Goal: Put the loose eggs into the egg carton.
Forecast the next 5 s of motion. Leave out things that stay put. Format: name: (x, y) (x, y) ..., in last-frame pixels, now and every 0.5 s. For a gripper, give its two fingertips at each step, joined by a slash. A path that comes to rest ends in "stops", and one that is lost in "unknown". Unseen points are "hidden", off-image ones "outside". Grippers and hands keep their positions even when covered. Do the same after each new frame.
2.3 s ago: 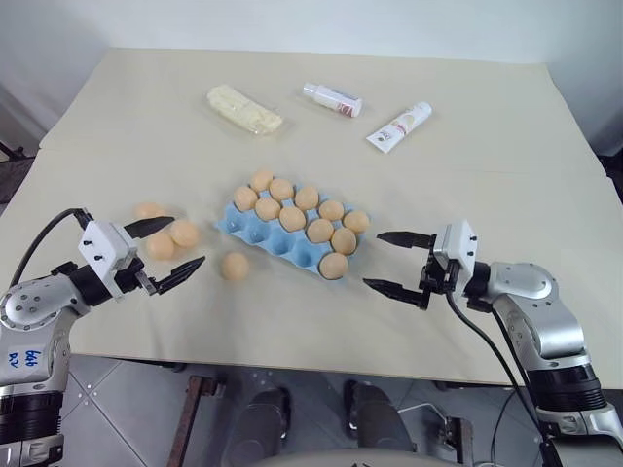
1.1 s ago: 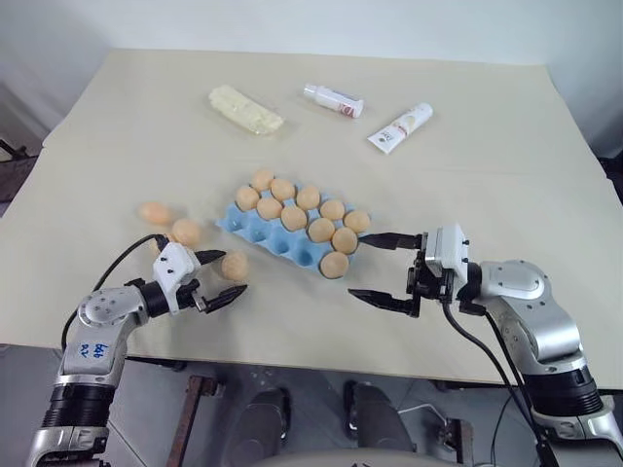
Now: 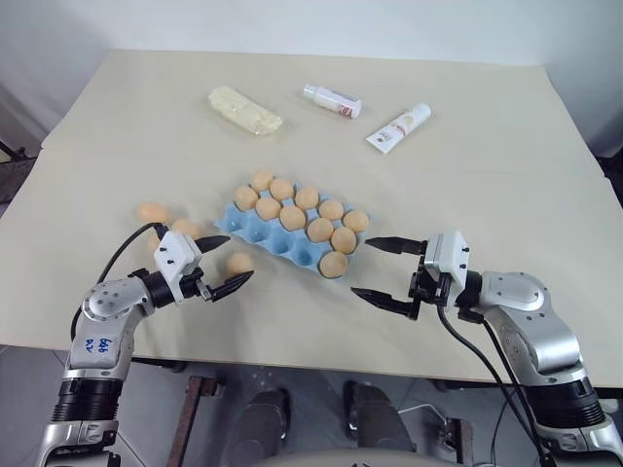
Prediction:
brown egg: (239, 266) (227, 265) (258, 254) (305, 247) stops
brown egg: (162, 245) (162, 245) (165, 243) (167, 241) (164, 244) (161, 245) (159, 244) (157, 247) (163, 247) (247, 241) (279, 239)
brown egg: (185, 233) (185, 233) (188, 231) (192, 229) (188, 231) (184, 232) (182, 232) (193, 218) (170, 208) (172, 214) (167, 218)
left gripper: (231, 237)/(254, 271) (238, 241)/(255, 265) (281, 234)/(292, 256) (323, 223)/(334, 259) (251, 223)/(272, 262) (159, 231)/(198, 257) (126, 229)/(172, 242) (137, 233)/(175, 240) (155, 238)/(181, 243) (243, 229)/(262, 245) (260, 221)/(281, 249)
right gripper: (365, 241)/(350, 288) (365, 238)/(350, 286) (374, 235)/(358, 281) (393, 231)/(371, 274) (377, 225)/(357, 271) (353, 224)/(338, 273) (341, 223)/(328, 273) (338, 221)/(324, 271) (341, 224)/(326, 272) (370, 223)/(349, 269) (380, 222)/(356, 267)

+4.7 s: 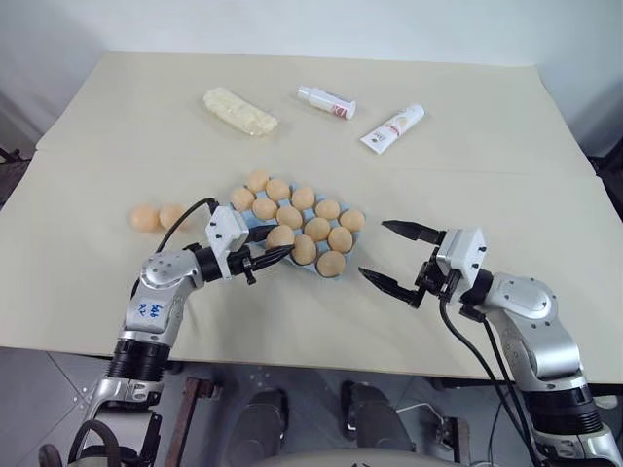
brown egg: (172, 216) (164, 220) (164, 226) (165, 224) (165, 223) (169, 222) (178, 227) (254, 205) (251, 232) stops
left gripper: (278, 226)/(294, 245) (248, 218)/(272, 252) (119, 256)/(164, 273) (118, 241)/(166, 253) (147, 202)/(191, 214) (160, 207)/(201, 218) (174, 213)/(194, 217) (256, 189)/(271, 203) (241, 198)/(270, 230) (128, 243)/(169, 268) (62, 279)/(116, 278)
right gripper: (382, 223)/(358, 268) (378, 221)/(355, 267) (359, 225)/(343, 273) (355, 224)/(340, 273) (357, 227)/(341, 274) (357, 224)/(340, 271) (356, 220)/(338, 268) (380, 219)/(357, 263) (384, 216)/(358, 261) (366, 217)/(347, 264) (358, 216)/(341, 265)

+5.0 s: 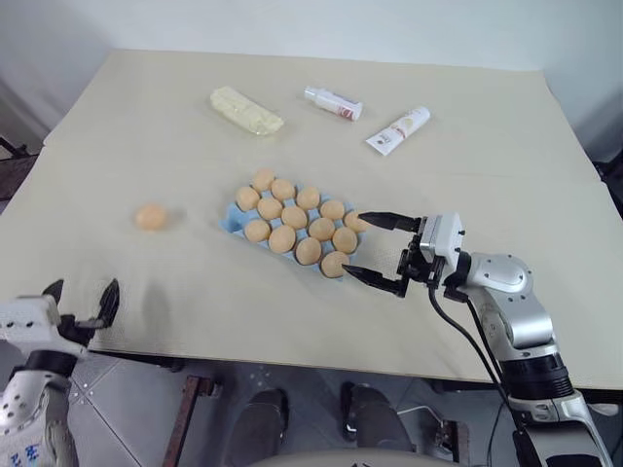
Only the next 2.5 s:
brown egg: (151, 217) (152, 217) (152, 216) (175, 204) (221, 211) (231, 223)
left gripper: (62, 279)/(116, 278) (95, 250)/(138, 251) (127, 222)/(160, 223) (174, 192)/(197, 199) (213, 200)/(233, 215) (162, 218)/(194, 247)
right gripper: (358, 216)/(341, 265) (356, 217)/(338, 264) (354, 218)/(335, 264) (354, 219)/(334, 264) (356, 220)/(337, 266) (365, 228)/(347, 273)

